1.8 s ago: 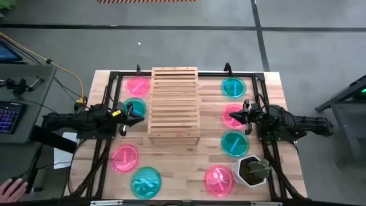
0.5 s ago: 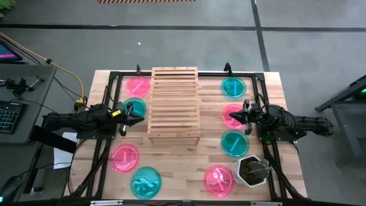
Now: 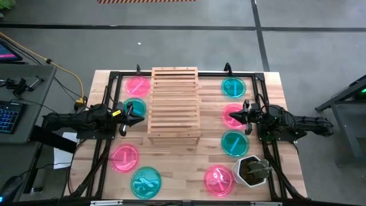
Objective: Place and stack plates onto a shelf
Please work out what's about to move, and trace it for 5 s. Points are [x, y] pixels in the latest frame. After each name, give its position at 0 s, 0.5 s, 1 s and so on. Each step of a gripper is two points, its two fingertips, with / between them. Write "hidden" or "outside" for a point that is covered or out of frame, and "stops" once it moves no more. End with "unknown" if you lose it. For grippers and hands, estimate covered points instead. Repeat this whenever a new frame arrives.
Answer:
teal plate with tape strip: [233, 88] [233, 88] [233, 88] [233, 88] [233, 88] [233, 88] [230, 89] [228, 90] [226, 79] [207, 67] [177, 77]
robot's right gripper: [230, 115]/[230, 115] [230, 115]/[230, 115] [230, 115]/[230, 115] [251, 84]/[251, 84] [240, 98]/[245, 101] [239, 95]/[243, 100] [238, 95]/[241, 98] [238, 96]/[238, 96] [240, 82]/[240, 82] [215, 66]/[215, 66] [190, 70]/[190, 70]

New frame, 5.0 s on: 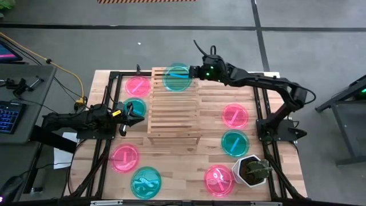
robot's left gripper: [144, 119]/[144, 119] [144, 119]/[144, 119] [144, 119]/[144, 119] [142, 113]/[142, 113] [134, 85]/[137, 87] [128, 87]/[133, 85] [122, 98]/[127, 94] [126, 97]/[130, 93] [127, 95]/[130, 92] [128, 91]/[128, 91] [122, 90]/[122, 90]
robot's right gripper: [190, 70]/[190, 70] [188, 72]/[188, 72] [187, 69]/[190, 70] [198, 56]/[201, 57] [207, 59]/[211, 58] [208, 64]/[212, 65] [209, 71]/[214, 70] [209, 71]/[214, 70] [209, 70]/[214, 69] [209, 70]/[214, 69] [208, 73]/[213, 72]

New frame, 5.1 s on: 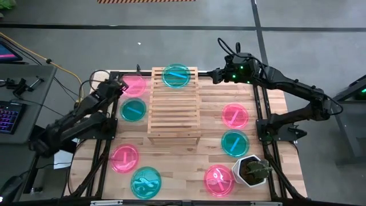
pink plate with tape strip: [133, 85] [127, 56] [170, 91] [177, 104] [178, 103] [177, 105] stops
robot's left gripper: [121, 89]/[121, 89] [117, 63]/[117, 63] [157, 84]/[157, 84] [163, 99]/[163, 99] [164, 98]/[164, 98] [164, 100]/[164, 100] [161, 98]/[162, 98] [148, 85]/[151, 85] [132, 77]/[136, 79] [128, 94]/[131, 97] [131, 96]/[134, 99]

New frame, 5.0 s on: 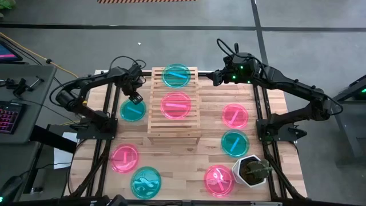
teal plate with tape strip: [133, 109] [133, 109] [136, 109] [137, 106] [137, 88] [138, 67] [147, 57] [167, 64] [178, 70] [176, 73] [176, 75]
robot's left gripper: [131, 96]/[134, 99] [133, 97]/[136, 100] [133, 98]/[135, 101] [131, 96]/[131, 96] [128, 87]/[128, 87] [125, 67]/[125, 67] [135, 50]/[135, 50] [163, 60]/[163, 60] [164, 66]/[164, 66] [161, 68]/[161, 68] [161, 68]/[163, 69]

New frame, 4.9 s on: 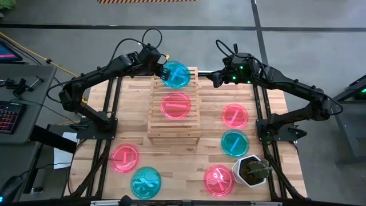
pink plate with tape strip: [235, 116] [235, 116] [235, 116] [235, 116] [235, 116] [235, 116] [235, 116] [234, 115] [233, 115] [230, 112] [228, 111]
robot's left gripper: [161, 68]/[163, 69] [160, 65]/[165, 67] [162, 72]/[165, 75] [158, 76]/[159, 79] stops
robot's right gripper: [207, 76]/[211, 74] [207, 76]/[211, 74] [209, 81]/[214, 78] [219, 95]/[225, 92] [238, 122]/[245, 123] [238, 122]/[245, 124] [242, 120]/[248, 124] [239, 121]/[245, 124] [243, 121]/[245, 122] [243, 116]/[243, 116] [248, 93]/[248, 93]

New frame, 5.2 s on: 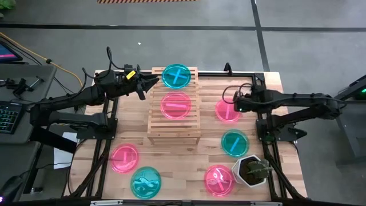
pink plate with tape strip: [228, 110] [228, 110] [228, 110] [226, 105] [222, 94] [218, 83] [202, 87] [176, 101] [177, 104] stops
robot's right gripper: [246, 99]/[246, 99] [238, 118]/[241, 120] [235, 114]/[239, 118] [240, 115]/[241, 115] [239, 107]/[239, 107] [242, 87]/[242, 87] [204, 89]/[204, 89] [190, 95]/[190, 95] [191, 98]/[191, 98] [191, 98]/[191, 98] [188, 97]/[190, 97]

